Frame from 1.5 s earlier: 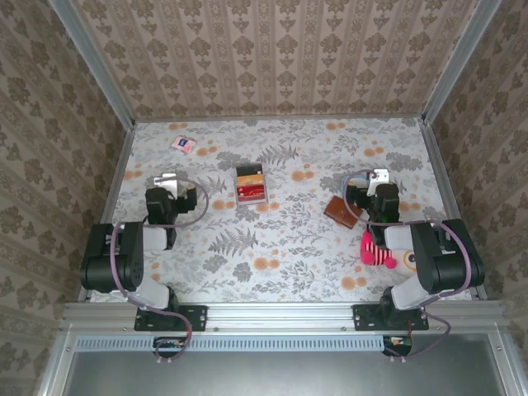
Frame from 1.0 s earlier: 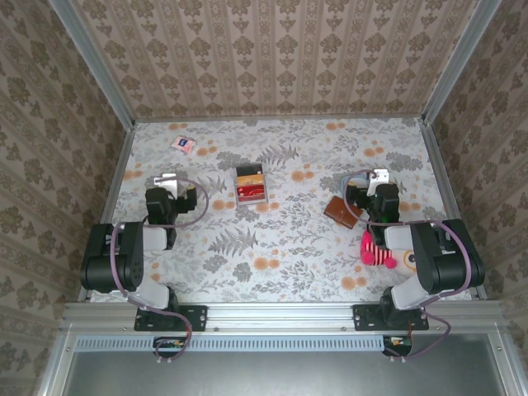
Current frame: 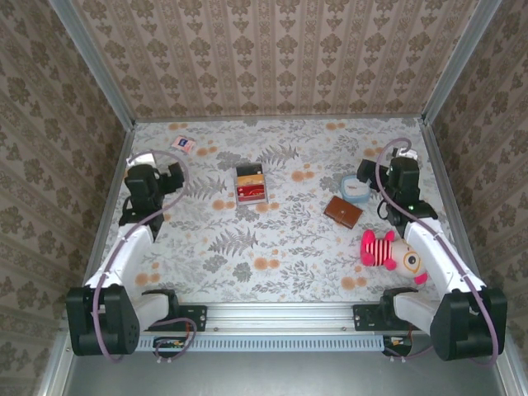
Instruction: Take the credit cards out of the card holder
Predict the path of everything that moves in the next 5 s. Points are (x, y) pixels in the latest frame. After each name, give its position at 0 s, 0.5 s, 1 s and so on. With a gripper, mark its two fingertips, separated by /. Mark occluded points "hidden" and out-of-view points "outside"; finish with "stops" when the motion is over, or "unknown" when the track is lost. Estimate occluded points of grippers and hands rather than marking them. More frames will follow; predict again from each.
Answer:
brown leather card holder: (342, 212) (330, 212) (318, 211) (308, 212) (305, 218) (302, 224) (302, 233) (302, 233) (300, 232) stops
robot's left gripper: (141, 175)/(171, 166) (156, 187)/(183, 176) (159, 188)/(186, 177) (166, 191)/(191, 179) (178, 193)/(203, 183) (181, 194)/(206, 184) (197, 196)/(222, 188) (250, 206)/(269, 204) (271, 221)/(284, 219) (281, 226)/(291, 224) (284, 230)/(292, 227)
robot's right gripper: (367, 164)/(396, 174) (348, 201)/(367, 212) (336, 209)/(353, 216) (302, 213)/(319, 217) (291, 190)/(309, 193) (283, 201)/(295, 203) (282, 217)/(297, 218) (314, 230)/(326, 236) (306, 221)/(316, 225) (301, 217)/(312, 221) (302, 230)/(311, 234)

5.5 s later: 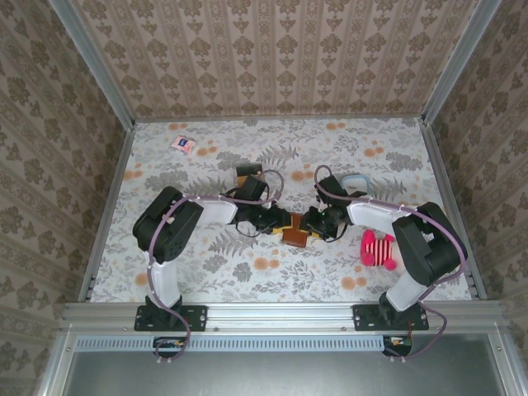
brown leather card holder: (295, 230) (298, 225) (294, 228) (292, 227) (290, 224) (286, 221) (285, 224) (280, 223) (266, 222) (265, 222) (273, 221)
robot's left gripper: (287, 229)/(292, 227) (290, 223)/(291, 222) (286, 225)/(287, 225) (286, 225)/(286, 224) (282, 222)/(283, 222) (279, 219)/(279, 219) (268, 224)/(281, 220) (246, 220)/(269, 211) (226, 218)/(248, 206) (224, 218)/(244, 204) (248, 218)/(259, 210)
robot's right gripper: (301, 230)/(310, 234) (303, 224)/(316, 230) (295, 220)/(305, 224) (292, 227)/(300, 230) (302, 224)/(309, 226) (302, 224)/(310, 226) (301, 221)/(303, 222) (295, 218)/(297, 218) (275, 210)/(277, 210) (286, 208)/(288, 209) (301, 214)/(303, 214)

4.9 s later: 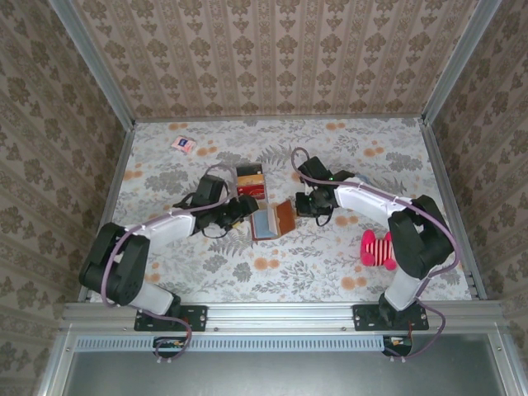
robot's left gripper: (243, 219)/(257, 209) (254, 218)/(262, 213) (253, 223)/(261, 219) (257, 225)/(262, 221) (262, 223)/(267, 220) (265, 223)/(271, 219) (255, 221)/(263, 218) (255, 224)/(262, 220) (256, 225)/(265, 221) (263, 222)/(270, 219) (277, 221)/(284, 218)

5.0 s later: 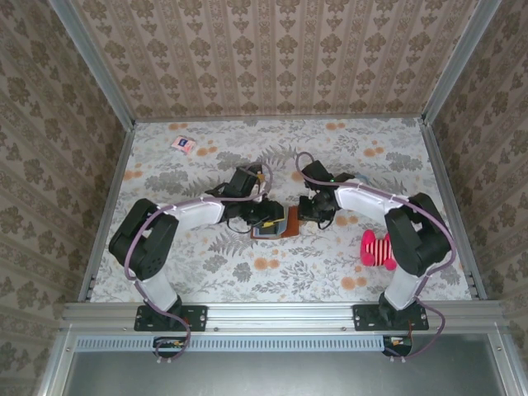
robot's left gripper: (277, 221)/(284, 218) (285, 223)/(292, 220) (284, 220)/(288, 219) (273, 216)/(277, 215) (271, 216)/(274, 214) (275, 217)/(279, 215) (274, 221)/(278, 219) (275, 220)/(279, 219) (275, 219)/(278, 217) (275, 218)/(275, 218) (266, 217)/(266, 217)
robot's right gripper: (302, 218)/(309, 219) (310, 212)/(322, 215) (302, 199)/(308, 201) (286, 204)/(288, 205) (287, 213)/(292, 214) (291, 210)/(299, 212) (293, 217)/(297, 218) (292, 220)/(296, 221) (292, 219)/(295, 220) (293, 219)/(295, 219) (288, 213)/(293, 214)

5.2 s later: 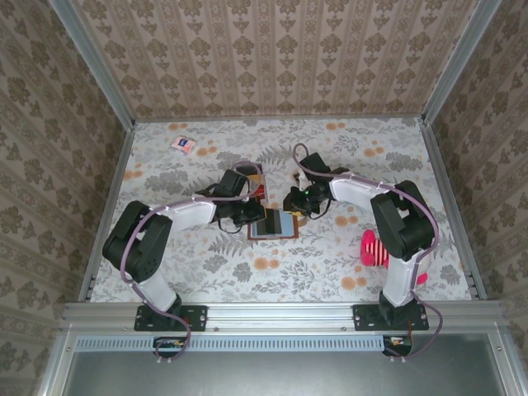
brown leather card holder: (273, 224) (272, 225) (270, 226) (266, 227) (262, 229) stops
black credit card: (273, 221) (272, 222) (270, 223) (258, 217) (243, 206) (244, 189) (246, 173) (247, 165) (249, 169) stops
robot's left gripper: (264, 217)/(264, 217) (262, 220)/(263, 219) (266, 220)/(267, 219) (254, 219)/(254, 219) (237, 198)/(237, 199) (237, 169)/(237, 169) (244, 154)/(244, 154) (247, 165)/(247, 165) (246, 170)/(246, 170) (250, 166)/(250, 170) (245, 156)/(248, 166)
robot's right gripper: (285, 211)/(290, 212) (278, 223)/(281, 223) (276, 222)/(280, 223) (273, 199)/(282, 201) (278, 183)/(296, 186) (297, 174)/(319, 179) (299, 177)/(322, 182) (299, 177)/(322, 182) stops

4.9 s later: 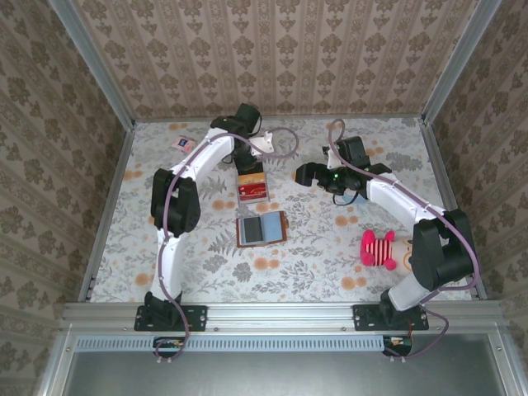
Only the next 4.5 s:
robot's left gripper: (245, 158)/(248, 165) (228, 138)/(245, 156) (198, 162)/(228, 168) (213, 208)/(235, 203) (234, 221)/(241, 217) (241, 225)/(244, 224) stops
robot's right gripper: (297, 178)/(319, 185) (290, 183)/(310, 188) (252, 213)/(269, 213) (259, 226)/(266, 227) (263, 226)/(267, 227) (262, 226)/(266, 227) (260, 227)/(264, 229) (259, 229)/(263, 230) (261, 229)/(262, 229) (264, 229)/(265, 229)

